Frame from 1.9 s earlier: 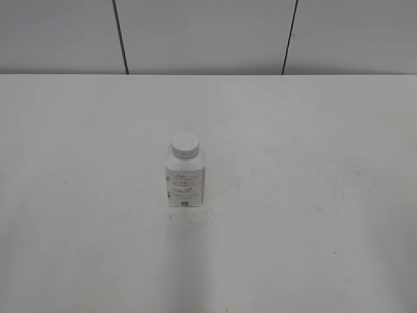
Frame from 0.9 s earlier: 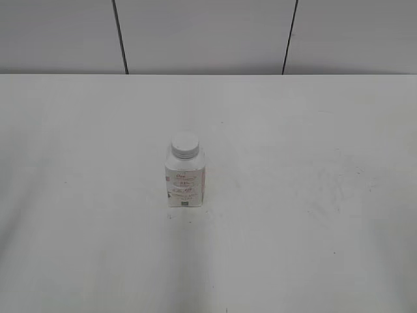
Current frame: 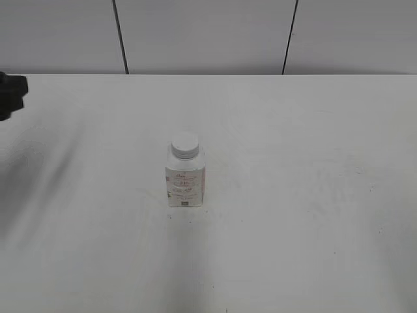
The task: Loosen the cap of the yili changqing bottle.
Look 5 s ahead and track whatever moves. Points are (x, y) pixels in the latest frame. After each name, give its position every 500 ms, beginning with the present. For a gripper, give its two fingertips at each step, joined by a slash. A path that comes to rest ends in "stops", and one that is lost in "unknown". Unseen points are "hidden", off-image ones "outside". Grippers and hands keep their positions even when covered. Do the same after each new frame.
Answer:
robot's left gripper: outside/(20, 81) (42, 95)/(74, 110) (81, 126)/(97, 148) (110, 143)/(117, 172) (157, 162)/(157, 191) (188, 165)/(187, 193) (193, 168)/(193, 196) (193, 169)/(194, 190) stops

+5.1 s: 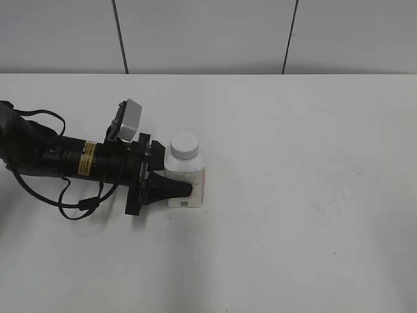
robot's right gripper: outside outside outside outside outside (340, 128)/(383, 133) (296, 123)/(337, 129) (293, 123)/(335, 131) (275, 129)/(316, 140) (270, 106)/(310, 120) (220, 102)/(260, 114)

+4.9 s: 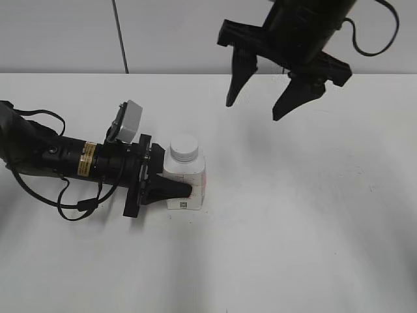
robot's left gripper: (193, 175)/(193, 191) (193, 175)/(193, 191) (193, 176)/(193, 192) (193, 176)/(193, 192) (193, 176)/(192, 193) (193, 177)/(192, 193) (193, 177)/(192, 193) (193, 179)/(192, 195) (193, 179)/(192, 196) (193, 183)/(190, 200) (192, 186)/(189, 203)
robot's right gripper: (229, 104)/(270, 116) (183, 105)/(222, 114) (164, 119)/(202, 127) (160, 134)/(200, 140) (162, 145)/(201, 150) (164, 150)/(196, 154) (168, 152)/(195, 153) (172, 159)/(192, 147) (180, 163)/(184, 144) (188, 163)/(180, 143) (190, 160)/(177, 140)

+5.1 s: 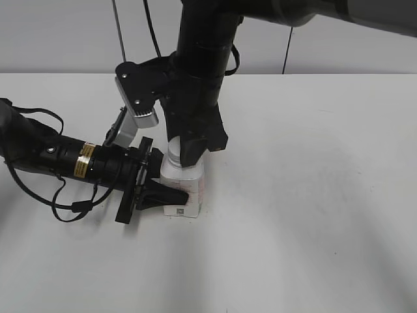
white bottle cap: (181, 149) (179, 136) (180, 121) (209, 108) (271, 101) (311, 131) (370, 165) (378, 190) (377, 194) (371, 199) (370, 200)
robot's right gripper: (189, 160)/(177, 141) (183, 147)/(171, 127) (182, 136)/(174, 115) (203, 121)/(210, 103) (259, 108)/(276, 100) (298, 135)/(316, 130) (355, 164)/(378, 163) (363, 193)/(386, 193) (362, 194)/(385, 194) (355, 193)/(386, 194) (351, 159)/(382, 162)

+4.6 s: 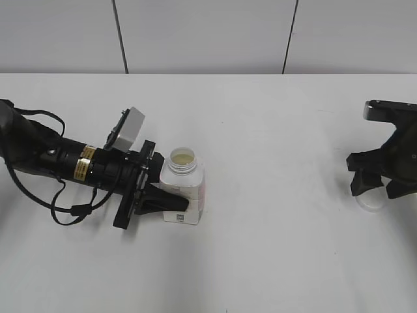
robot's left gripper: (193, 188)/(189, 205) (193, 182)/(190, 203) (192, 164)/(187, 196) (177, 119)/(175, 146) (150, 65)/(157, 78) (87, 36)/(113, 38) (31, 21)/(67, 23) outside/(34, 15) (18, 37)/(54, 38) stops
robot's right gripper: (354, 192)/(385, 194) (351, 158)/(381, 160) (356, 144)/(388, 147) (370, 116)/(403, 119) (391, 100)/outside (403, 97)/outside (404, 89)/outside (406, 90)/outside (407, 89)/outside outside outside

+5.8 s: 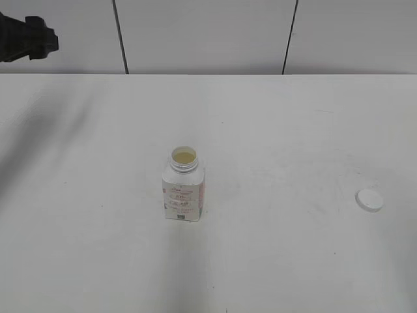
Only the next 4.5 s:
robot's left gripper: (18, 38)/(53, 38) (28, 39)/(61, 39) (32, 40)/(65, 40) (26, 41)/(59, 42) (14, 52)/(49, 53) (20, 86)/(57, 86) outside/(25, 107) outside outside outside

